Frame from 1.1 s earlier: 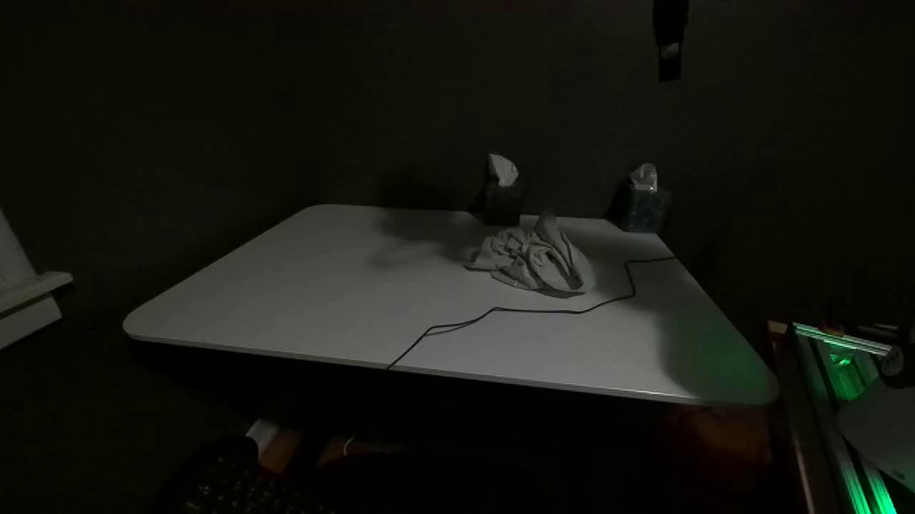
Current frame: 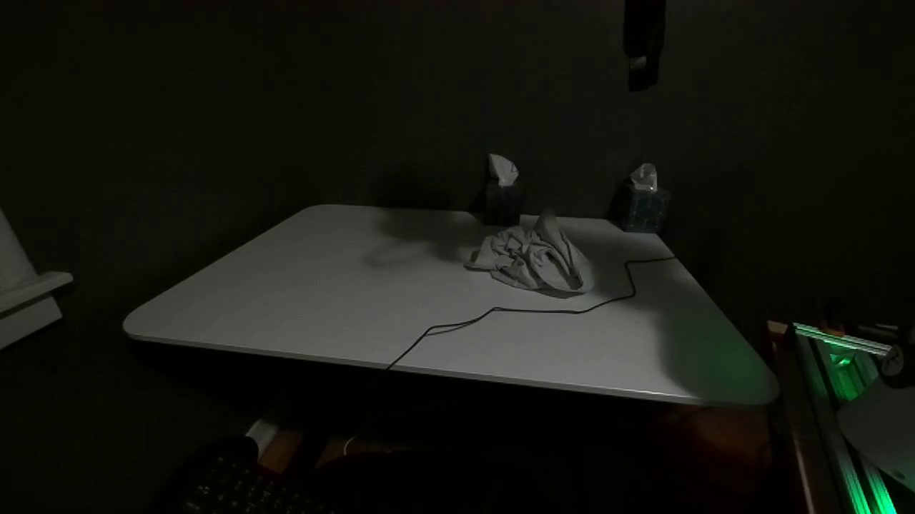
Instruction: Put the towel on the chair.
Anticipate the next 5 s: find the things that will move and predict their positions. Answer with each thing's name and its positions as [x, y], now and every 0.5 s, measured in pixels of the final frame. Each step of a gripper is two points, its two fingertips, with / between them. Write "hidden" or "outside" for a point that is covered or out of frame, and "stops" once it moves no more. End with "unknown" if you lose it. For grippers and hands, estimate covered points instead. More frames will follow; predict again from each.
white cloth towel: [536, 258] [536, 258] [536, 258] [536, 258] [536, 259] [538, 260] [539, 260] [532, 261] [512, 263] [481, 274] [454, 294]
gripper: [649, 85]/[640, 92] [582, 150]/[555, 164] [570, 199]/[543, 214] [563, 212]/[536, 227] [562, 238]/[535, 256] [555, 248]/[529, 267] [558, 251]/[534, 273] [550, 263]/[535, 277] [532, 264]/[529, 267] [504, 258]/[501, 260] [488, 265]/[486, 267]

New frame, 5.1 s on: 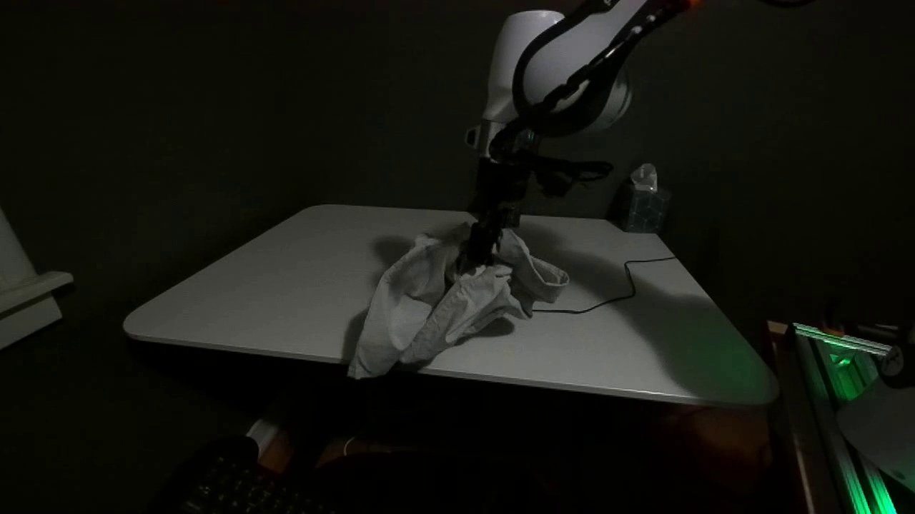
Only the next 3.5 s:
white cloth towel: [450, 297] [451, 314] [415, 327] [316, 393] [304, 448] [335, 482] [397, 506] [412, 508]
gripper: [486, 269]/[484, 271] [488, 277]/[487, 279] [450, 284]/[450, 287] [374, 331]/[372, 335] [336, 389]/[332, 395] [351, 428]/[336, 453] [404, 400]/[389, 460] [416, 269]/[411, 313]

